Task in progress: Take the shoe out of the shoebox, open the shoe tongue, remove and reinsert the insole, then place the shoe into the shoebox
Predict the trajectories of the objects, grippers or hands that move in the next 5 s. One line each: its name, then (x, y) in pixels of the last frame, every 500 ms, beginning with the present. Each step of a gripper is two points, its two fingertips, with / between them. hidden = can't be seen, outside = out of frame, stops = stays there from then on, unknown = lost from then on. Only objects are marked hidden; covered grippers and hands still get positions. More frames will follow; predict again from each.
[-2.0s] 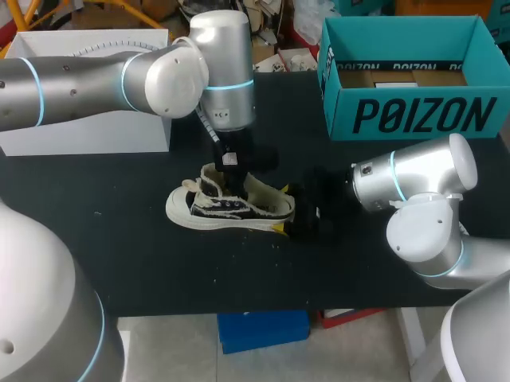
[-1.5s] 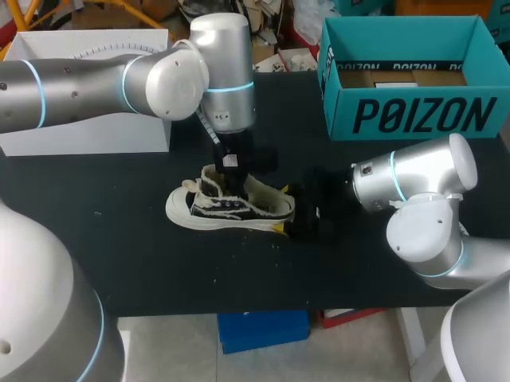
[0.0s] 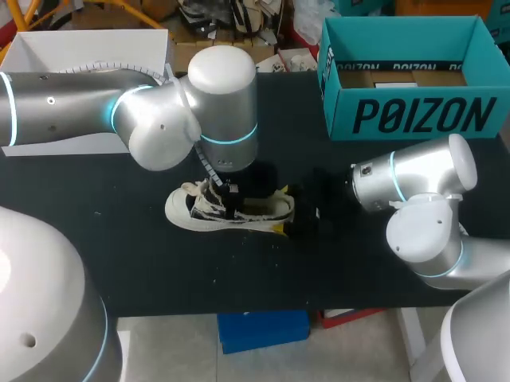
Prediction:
blue and white insole: (233, 208) (233, 208) (233, 207) (234, 205) (234, 205) (235, 205) (236, 202) (239, 200) (242, 200) stops
robot's left gripper: (239, 214)/(238, 225) (236, 210)/(235, 221) (238, 197)/(238, 213) (239, 205)/(239, 206) (243, 205)/(243, 205) (240, 201)/(240, 201) (241, 197)/(241, 197) (244, 197)/(244, 197) (253, 192)/(251, 208) (258, 198)/(256, 216) (274, 193)/(271, 211)

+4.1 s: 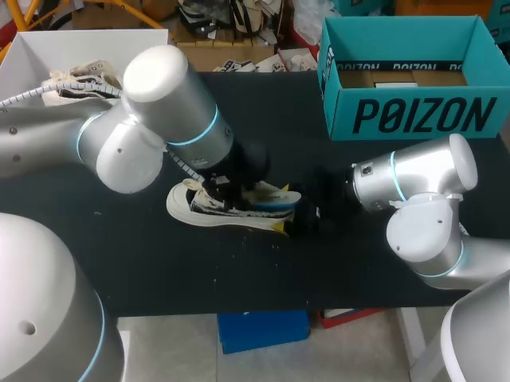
blue and white insole: (242, 200) (242, 200) (244, 198) (246, 194) (253, 178) (259, 163) (262, 143) (263, 128) (263, 124) (273, 111) (268, 97)
robot's left gripper: (253, 194)/(251, 211) (260, 198)/(258, 216) (276, 193)/(274, 211) (277, 200)/(277, 203) (273, 194)/(272, 197) (280, 152)/(279, 154) (277, 102)/(277, 104) (273, 101)/(272, 102) (268, 87)/(267, 88) (267, 70)/(266, 71) (260, 55)/(258, 56)

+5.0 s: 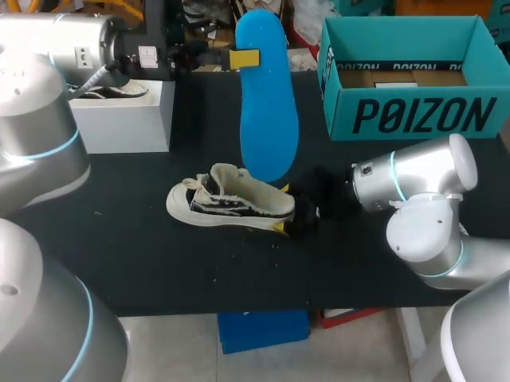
robot's right gripper: (272, 228)/(276, 201) (279, 232)/(282, 199) (286, 226)/(287, 192) (277, 219)/(277, 185) (271, 217)/(271, 184) (270, 219)/(270, 186) (268, 219)/(269, 185) (267, 213)/(267, 179) (271, 213)/(270, 178) (273, 213)/(274, 179) (276, 214)/(277, 180)

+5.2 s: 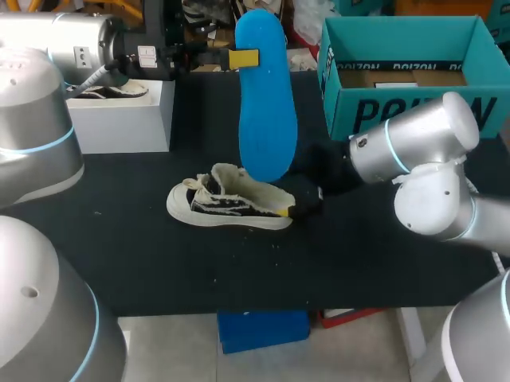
black and white canvas sneaker: (230, 201) (233, 201) (234, 201) (234, 201) (234, 201) (234, 201) (234, 201) (235, 200) (241, 188) (250, 171) (259, 153)
robot's right gripper: (277, 214)/(279, 180) (281, 214)/(282, 182) (291, 199)/(291, 166) (292, 186)/(291, 155) (279, 186)/(276, 155) (260, 189)/(254, 158) (246, 191)/(241, 164) (241, 183)/(239, 176) (240, 180)/(240, 179) (241, 165)/(241, 165) (258, 138)/(258, 137)

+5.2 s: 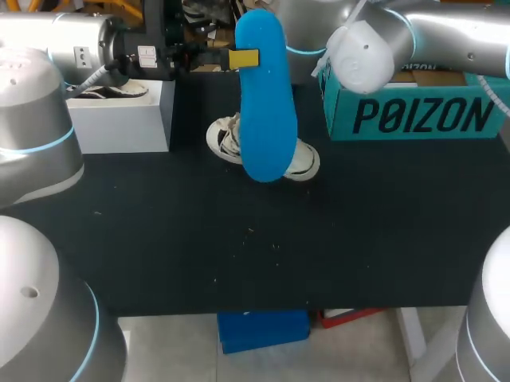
black and white canvas sneaker: (263, 146) (260, 152) (257, 157) (258, 163) (262, 168) (267, 173) (269, 177) stops
robot's right gripper: (265, 131)/(266, 131) (274, 136)/(275, 136) (270, 141)/(270, 141) (265, 154)/(266, 154) (270, 162)/(271, 162) (274, 165)/(287, 167) (263, 152)/(298, 161) (276, 145)/(306, 158) (276, 138)/(303, 155) (293, 124)/(309, 146) (303, 121)/(313, 145)

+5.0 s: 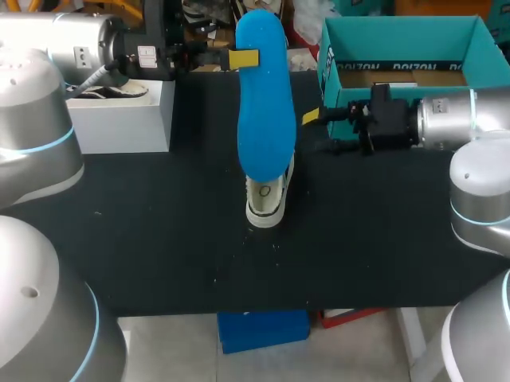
blue and white insole: (265, 97) (265, 97) (265, 97) (266, 101) (261, 113) (255, 130) (234, 188) (229, 222) (227, 249) (227, 240) (228, 229)
robot's left gripper: (259, 55)/(258, 56) (259, 55)/(258, 56) (259, 55)/(258, 56) (262, 77)/(261, 80) (252, 97)/(251, 102) (252, 127)/(251, 132) (230, 206)/(229, 210) (219, 240)/(219, 244) (223, 283)/(222, 286) (222, 284)/(222, 285) (235, 248)/(234, 250)

